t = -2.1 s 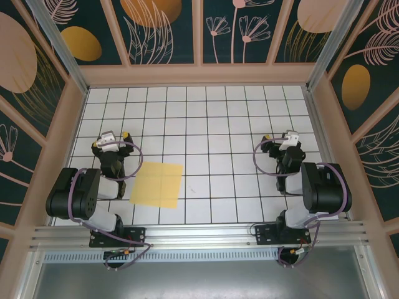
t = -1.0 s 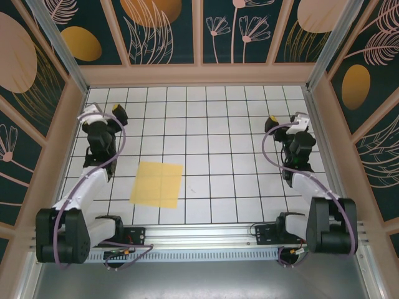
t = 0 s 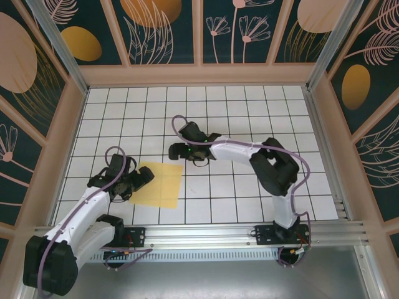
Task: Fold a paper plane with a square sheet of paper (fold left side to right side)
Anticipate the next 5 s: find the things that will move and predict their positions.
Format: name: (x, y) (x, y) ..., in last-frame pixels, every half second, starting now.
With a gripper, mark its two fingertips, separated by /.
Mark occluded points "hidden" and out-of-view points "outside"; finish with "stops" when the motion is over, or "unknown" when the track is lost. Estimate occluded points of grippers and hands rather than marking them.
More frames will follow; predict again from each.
yellow square paper sheet: (157, 184) (157, 184) (157, 184) (156, 183) (182, 162) (209, 141) (217, 133) (226, 125) (222, 123) (218, 121) (213, 134)
robot's left gripper: (134, 189)/(150, 177) (136, 192)/(152, 179) (137, 191)/(152, 179) (139, 188)/(153, 177) (139, 158)/(154, 148) (153, 118)/(167, 114) (167, 98)/(179, 105) (171, 105)/(182, 112) (183, 110)/(190, 119) (190, 110)/(193, 119) (195, 117)/(195, 117)
robot's right gripper: (173, 155)/(191, 155) (169, 165)/(187, 163) (164, 171)/(180, 169) (163, 175)/(171, 174) (172, 167)/(178, 167) (211, 133)/(214, 133) (223, 107)/(225, 105) (223, 107)/(225, 105) (220, 102)/(220, 99) (218, 103)/(218, 99) (223, 99)/(226, 95)

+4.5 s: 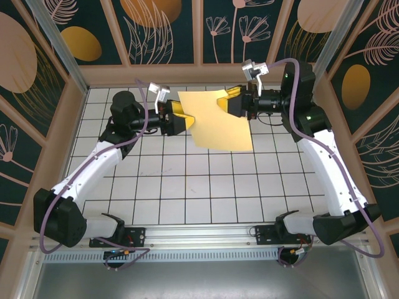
yellow square paper sheet: (218, 121) (213, 134) (208, 147) (203, 154) (201, 153) (203, 153) (206, 153) stops
robot's left gripper: (190, 110)/(193, 120) (195, 117)/(195, 117) (195, 137)/(196, 137) (188, 151)/(188, 151) (187, 150)/(187, 150) (189, 147)/(195, 146) (194, 143)/(202, 141) (197, 143)/(205, 140) stops
robot's right gripper: (218, 103)/(218, 99) (223, 99)/(225, 95) (231, 118)/(244, 118) (214, 151)/(223, 153) (210, 153)/(217, 156) (209, 155)/(217, 158) (209, 155)/(217, 158) (208, 154)/(216, 158) (212, 152)/(219, 156) (211, 141)/(215, 146) (206, 138)/(210, 143)

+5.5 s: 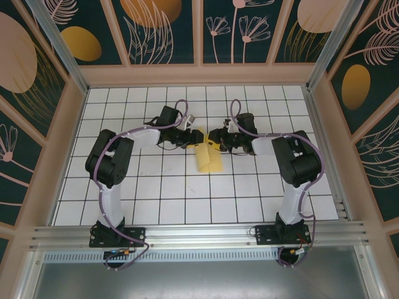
robot's right gripper: (206, 138)/(209, 143) (211, 136)/(214, 141) (207, 137)/(208, 140) (211, 136)/(211, 137) (217, 140)/(217, 140) (218, 140)/(218, 140) (218, 141)/(219, 142) (219, 142)/(224, 145) (230, 141)/(235, 144) stops

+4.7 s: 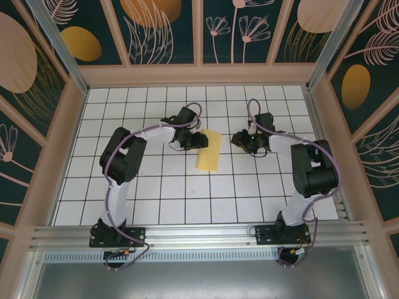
robot's left gripper: (197, 148)/(206, 146) (197, 148)/(206, 147) (197, 148)/(206, 147) (198, 148)/(207, 147) (197, 148)/(207, 147) (197, 148)/(207, 147) (198, 148)/(207, 147) (197, 147)/(208, 147) (195, 133)/(203, 132) (204, 141)/(210, 140) (200, 147)/(206, 146)
robot's right gripper: (232, 142)/(237, 145) (232, 142)/(237, 146) (232, 143)/(237, 146) (232, 143)/(236, 146) (230, 143)/(234, 146) (217, 149)/(220, 152) (213, 150)/(216, 151) stops

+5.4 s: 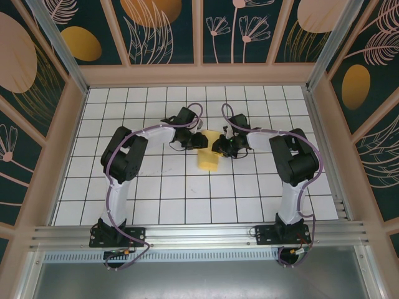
robot's left gripper: (200, 147)/(206, 147) (200, 147)/(205, 147) (200, 147)/(205, 147) (200, 148)/(207, 148) (202, 154)/(208, 155) (203, 161)/(209, 163) (205, 168)/(210, 169) (207, 171)/(213, 174) (207, 170)/(213, 172) (206, 161)/(211, 162) (205, 163)/(211, 164)
robot's right gripper: (213, 151)/(216, 153) (214, 140)/(216, 142) (209, 137)/(211, 138) stops

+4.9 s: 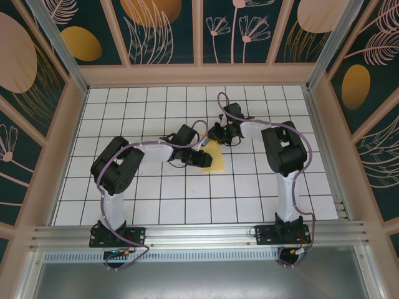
robot's left gripper: (205, 163)/(211, 164) (205, 164)/(211, 164) (205, 164)/(211, 164) (206, 163)/(212, 164) (206, 148)/(212, 147) (203, 150)/(210, 150) (202, 147)/(210, 146) (199, 138)/(207, 137) (194, 133)/(202, 132) (201, 134)/(208, 134) (201, 136)/(208, 136)
robot's right gripper: (208, 138)/(211, 140) (216, 121)/(222, 124) (220, 162)/(220, 162) (218, 166)/(219, 166) stops

